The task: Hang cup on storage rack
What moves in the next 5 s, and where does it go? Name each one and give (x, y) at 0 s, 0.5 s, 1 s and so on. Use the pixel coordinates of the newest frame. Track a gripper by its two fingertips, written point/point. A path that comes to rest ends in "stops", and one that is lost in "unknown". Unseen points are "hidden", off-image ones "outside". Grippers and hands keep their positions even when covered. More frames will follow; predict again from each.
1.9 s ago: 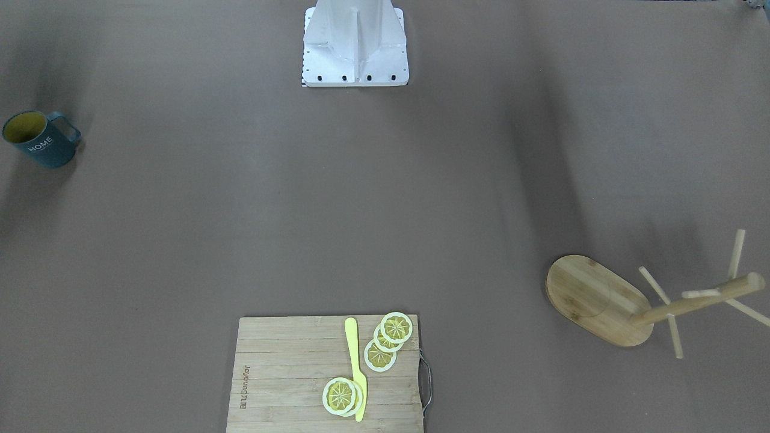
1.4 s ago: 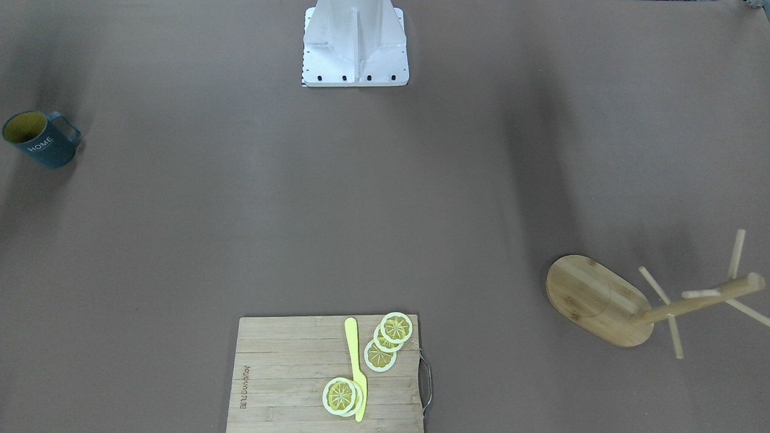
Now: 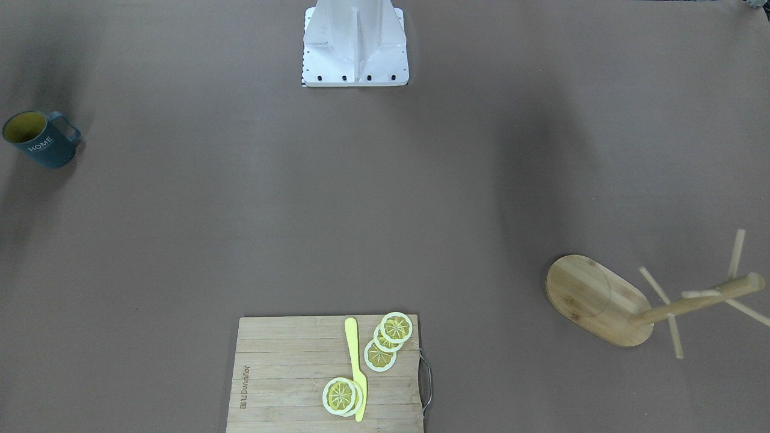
blue mug: (42, 140) (42, 140) (42, 140) (42, 140) (42, 140) (42, 140) (42, 140) (42, 140) (36, 144) (31, 150) (84, 171)
robot's right gripper: outside outside outside (4, 121)/outside (19, 129)/outside (20, 138)/outside (26, 143)/(3, 152) (20, 145)/(6, 151) (8, 148)/(5, 150) outside outside

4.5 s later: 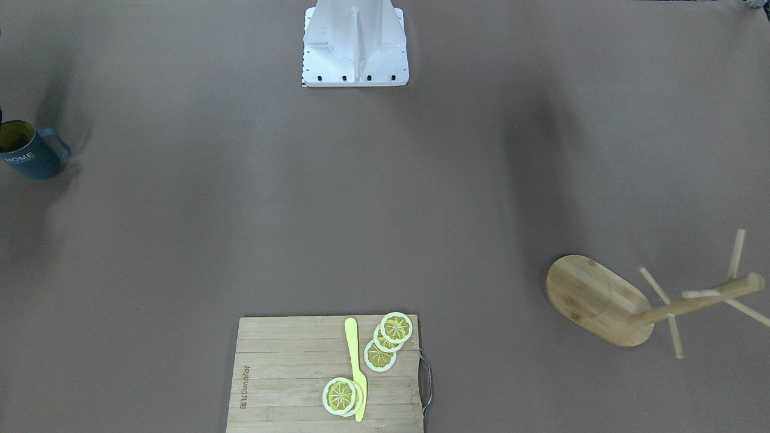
blue mug: (30, 149) (83, 170) (135, 191) (188, 212) (249, 200) (308, 191) (341, 200) (353, 201) (359, 200) stops
robot's right gripper: outside outside (44, 207)/(41, 207) (157, 208)/(155, 208) (232, 195)/(230, 194) (290, 179)/(287, 178) (329, 185)/(327, 184) (337, 182)/(335, 181) (348, 183)/(346, 181) (358, 185)/(336, 173) (333, 183)/(291, 167)

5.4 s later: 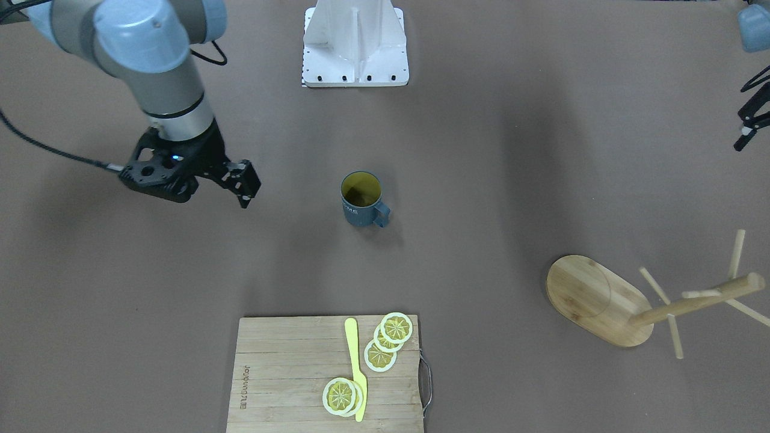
robot's left gripper: outside/(736, 151) (697, 181)/(652, 153) (589, 200)/(550, 168) (498, 223)/(464, 192) (437, 219)/(408, 191) (417, 220)/(394, 198) (402, 225)/(386, 210) (396, 226)/(384, 214) (393, 225)/(382, 214) (388, 223)/(380, 216) (383, 222)/(377, 216)
robot's right gripper: (243, 202)/(195, 190) (120, 217)/(65, 213) outside outside outside stops

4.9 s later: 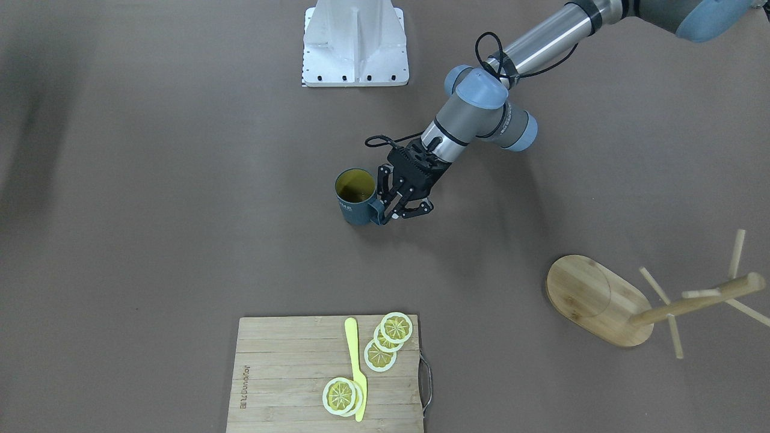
blue mug: (359, 197) (369, 203) (379, 209) (390, 214) (422, 225) (483, 231) (547, 237) (619, 270) (656, 285) (670, 293) (677, 296)
robot's left gripper: (384, 222)/(377, 216) (382, 220)/(381, 219) (388, 220)/(386, 219) (399, 221)/(398, 220) (409, 222)/(409, 222) (444, 231)/(445, 232) (504, 225)/(506, 226) (566, 257)/(569, 258) (602, 275)/(605, 276) (615, 285)/(618, 285) (622, 288)/(625, 288)

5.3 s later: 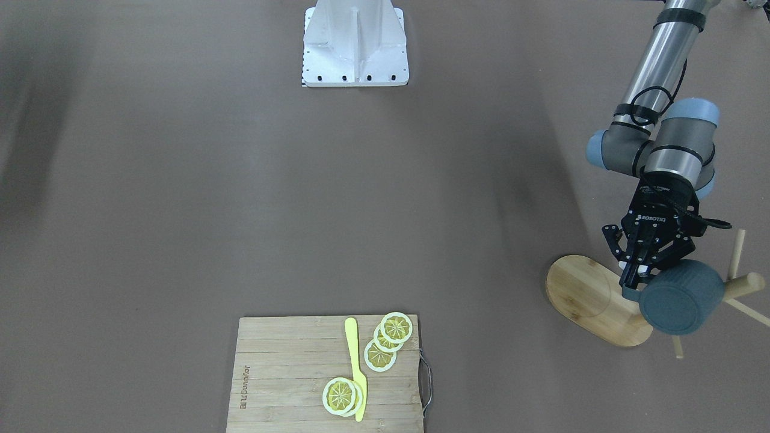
robot's left gripper: (625, 288)/(628, 288) (626, 288)/(629, 288) (612, 282)/(640, 289) (596, 263)/(652, 275) (595, 234)/(650, 241) (593, 216)/(649, 218) (579, 187)/(619, 168) (572, 191)/(577, 150) (599, 214)/(570, 176) (645, 224)/(599, 195) (709, 230)/(650, 209)

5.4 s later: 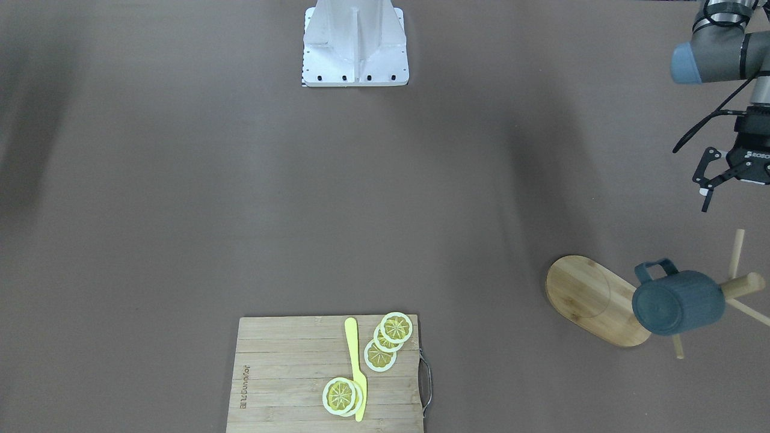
robot's left gripper: outside/(709, 213) outside/(761, 200) outside outside outside stops

